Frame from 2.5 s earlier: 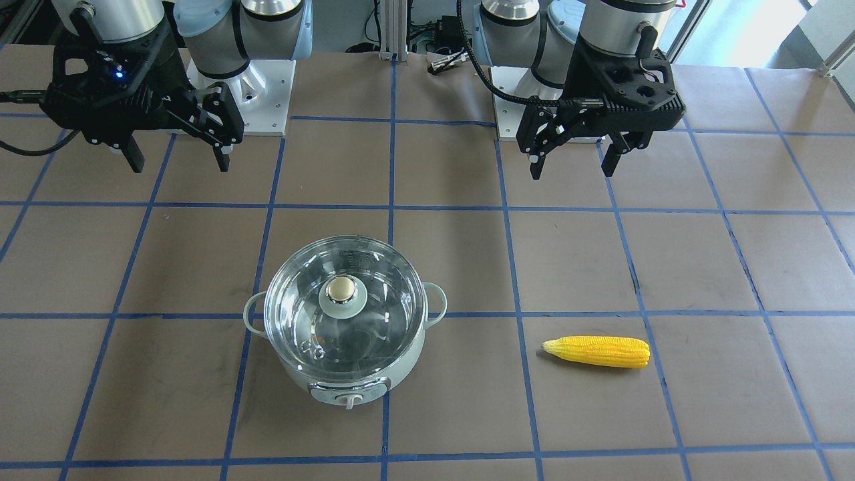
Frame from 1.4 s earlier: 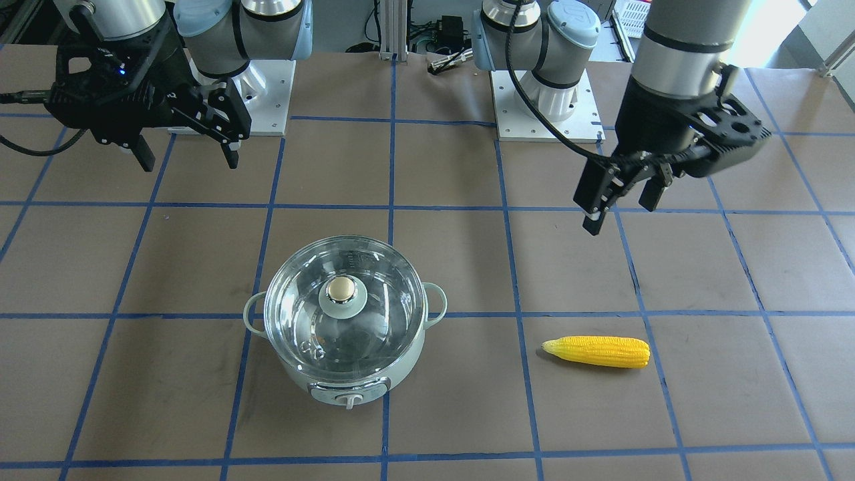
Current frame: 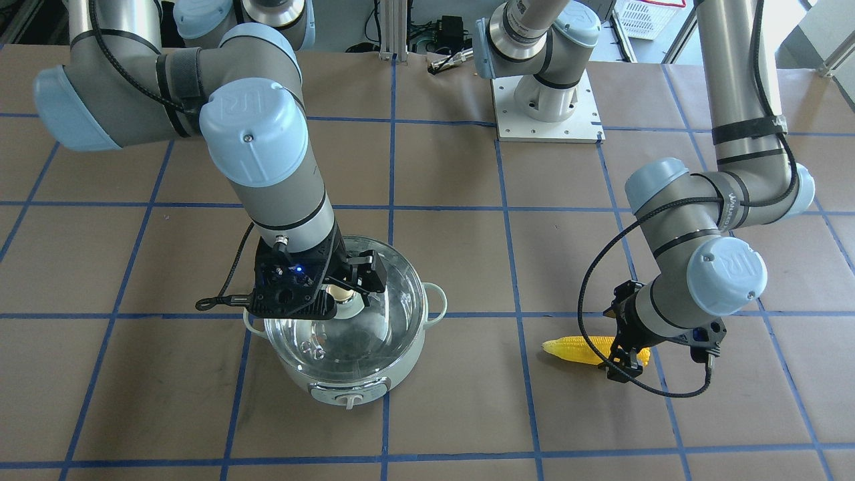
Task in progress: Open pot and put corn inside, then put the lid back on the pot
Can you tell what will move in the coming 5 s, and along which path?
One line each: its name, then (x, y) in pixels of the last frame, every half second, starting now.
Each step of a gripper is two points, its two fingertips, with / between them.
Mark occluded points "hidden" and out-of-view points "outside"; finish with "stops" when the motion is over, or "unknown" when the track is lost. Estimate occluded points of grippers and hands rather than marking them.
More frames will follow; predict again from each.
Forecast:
glass pot lid with knob: (345, 305) (345, 305) (345, 305) (345, 304) (345, 303) (345, 302) (340, 295) (247, 280) (139, 263) (47, 249) (49, 249)
yellow corn cob: (597, 351) (597, 351) (597, 351) (602, 347) (610, 340) (618, 333) (613, 329) (533, 317) (440, 303) (360, 292) (354, 299)
robot's left gripper: (606, 314)/(601, 362) (613, 327)/(612, 375) (607, 328)/(605, 375) (613, 352)/(613, 376) (617, 347)/(617, 364) (633, 329)/(635, 348) (616, 325)/(619, 343) (552, 323)/(553, 342) (450, 308)/(448, 325) (379, 292)/(375, 308) (367, 299)/(363, 315)
robot's right gripper: (364, 301)/(301, 300) (369, 306)/(311, 300) (369, 305)/(312, 297) (367, 304)/(316, 297) (357, 304)/(327, 300) (358, 303)/(326, 299) (344, 287)/(310, 284) (241, 271)/(204, 271) (98, 245)/(58, 250) (54, 236)/(14, 243) (57, 237)/(17, 244)

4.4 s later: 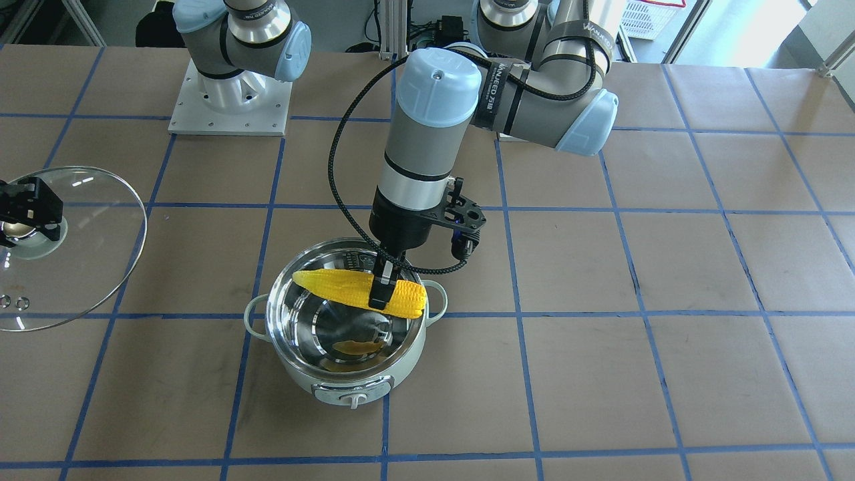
glass pot lid with knob: (47, 249) (49, 249) (52, 249) (87, 249) (125, 250) (205, 266) (284, 283) (336, 295) (339, 297) stops
yellow corn cob: (361, 291) (355, 298) (350, 305) (350, 319) (350, 333) stops
robot's left gripper: (385, 293)/(382, 309) (367, 297)/(363, 312) (366, 300)/(360, 324) (362, 284)/(345, 325) (399, 295)/(364, 327) (500, 320)/(454, 340) (594, 304)/(537, 314) (632, 244)/(570, 255) (628, 230)/(566, 241) (627, 226)/(565, 236) (624, 225)/(561, 233)
robot's right gripper: (54, 236)/(14, 243) (56, 237)/(17, 244) (58, 237)/(19, 244) (63, 233)/(23, 239) (134, 238)/(95, 240) (246, 270)/(209, 271) (319, 288)/(285, 290) (350, 294)/(317, 296) (355, 301)/(323, 301) stops

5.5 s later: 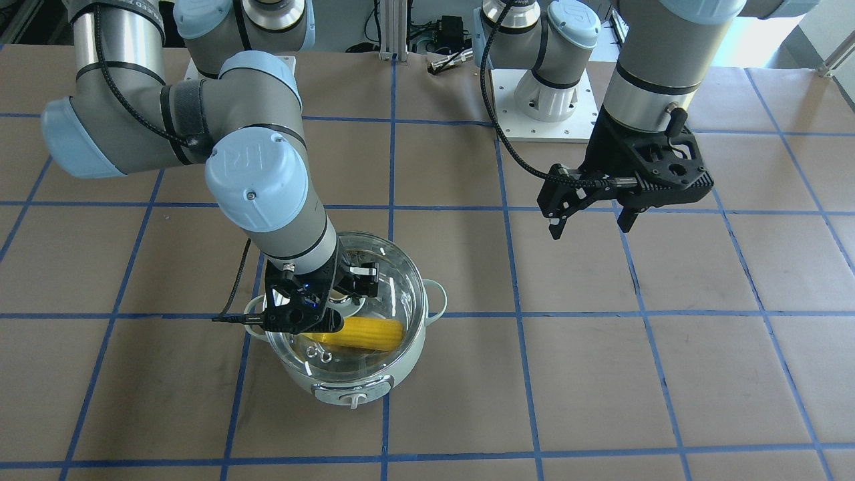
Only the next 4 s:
robot's right gripper: (357, 301)/(325, 301) (357, 301)/(326, 301) (357, 303)/(326, 302) (366, 302)/(315, 300) (349, 280)/(286, 286) (238, 200)/(165, 212) (213, 160)/(137, 170) stops

